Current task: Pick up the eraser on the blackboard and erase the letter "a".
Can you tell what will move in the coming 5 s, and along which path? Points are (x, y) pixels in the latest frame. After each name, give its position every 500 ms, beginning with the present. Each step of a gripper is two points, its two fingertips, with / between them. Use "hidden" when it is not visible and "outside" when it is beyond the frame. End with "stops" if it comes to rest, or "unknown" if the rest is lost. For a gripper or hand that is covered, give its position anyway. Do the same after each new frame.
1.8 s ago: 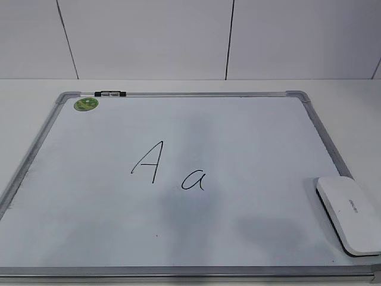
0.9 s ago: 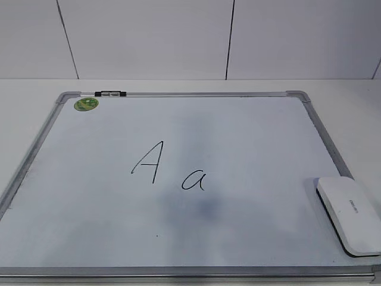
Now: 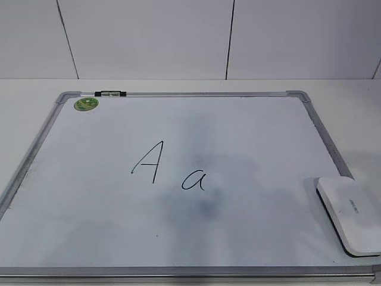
right gripper: outside outside outside (380, 193)/(380, 193) (376, 197)/(380, 197) (346, 199)/(380, 199) (339, 207)/(380, 207) (332, 215)/(380, 215) (330, 218)/(380, 218) stops

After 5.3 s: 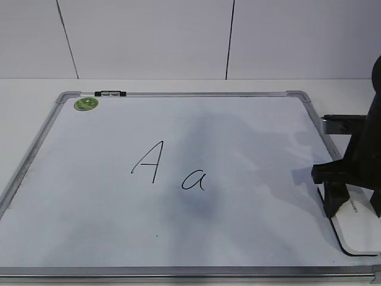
white eraser: (351, 215) (347, 188) (348, 184) (344, 184) (338, 185) (332, 184) (330, 176) (328, 168) stops
left gripper: outside outside outside outside outside outside outside (4, 112)/(0, 114) (15, 120)/(1, 122) (25, 146)/(9, 149) (29, 157)/(12, 159)
right gripper: (329, 217)/(379, 217) (324, 191)/(373, 190) (326, 186)/(376, 185) (320, 187)/(370, 186) (314, 187)/(364, 188) (308, 184)/(358, 187) (307, 177)/(356, 180) (305, 170)/(355, 172) stops

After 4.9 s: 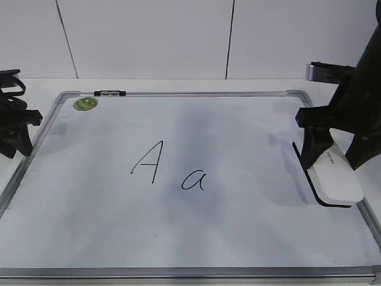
white eraser: (328, 167) (328, 167) (325, 169) (284, 166) (248, 165) (235, 169) (229, 176) (225, 176) (221, 181) (206, 192) (204, 193)
left gripper: (29, 155)/(12, 158) (30, 163)/(14, 165) (27, 163)/(21, 164) stops
right gripper: (305, 169)/(354, 170) (305, 169)/(353, 170) (302, 172)/(350, 172) (265, 171)/(307, 165) (230, 172)/(269, 161) (217, 176)/(256, 165) (212, 183)/(250, 171) (208, 183)/(246, 171) (203, 189)/(240, 175) (189, 200)/(226, 182) (187, 202)/(224, 183)

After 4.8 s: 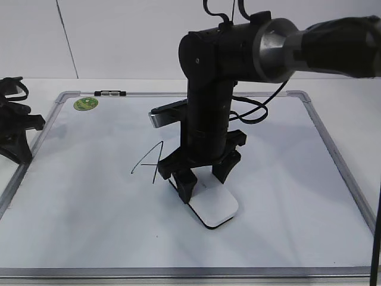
white eraser: (203, 194) (205, 191) (220, 180) (224, 174) (227, 169) (200, 181) (195, 183) (207, 173) (206, 175) (204, 178) (196, 185)
right gripper: (186, 203)/(223, 184) (187, 200)/(225, 182) (202, 188)/(240, 174) (207, 182)/(243, 168) (211, 176)/(246, 162) (184, 189)/(219, 171) (178, 191)/(214, 174) (189, 179)/(226, 167) (189, 182)/(225, 168) (187, 186)/(224, 169) (179, 194)/(215, 175)

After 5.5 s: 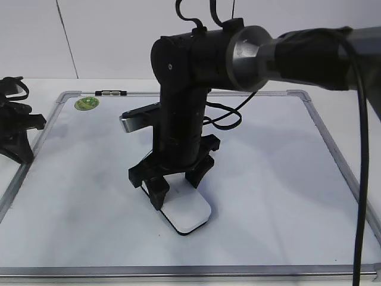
white eraser: (176, 201) (194, 160) (212, 120) (247, 82) (304, 47) (319, 73) (323, 109) (321, 128) (330, 140) (335, 141) (335, 144)
right gripper: (158, 210)/(196, 188) (174, 168)/(213, 148) (190, 126)/(230, 108) (224, 87)/(266, 72) (280, 49)/(326, 42) (296, 76)/(341, 70) (302, 113)/(345, 108) (300, 132)/(342, 128) (309, 144)/(351, 141) (314, 146)/(357, 141) (315, 149)/(356, 144)

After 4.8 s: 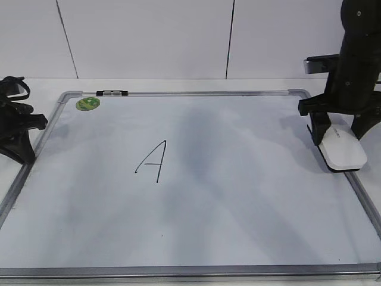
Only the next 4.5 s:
white eraser: (337, 140) (331, 152) (329, 155) stops
left gripper: (30, 163)/(23, 164) (30, 163)/(23, 164) (30, 163)/(23, 164) (31, 163)/(23, 164) (32, 143)/(15, 146) (19, 103)/(4, 108) outside outside outside outside
right gripper: (317, 145)/(359, 140) (311, 156)/(351, 151) (308, 158)/(349, 154) (309, 157)/(349, 153) (309, 153)/(350, 148) (317, 131)/(360, 127) outside outside outside outside

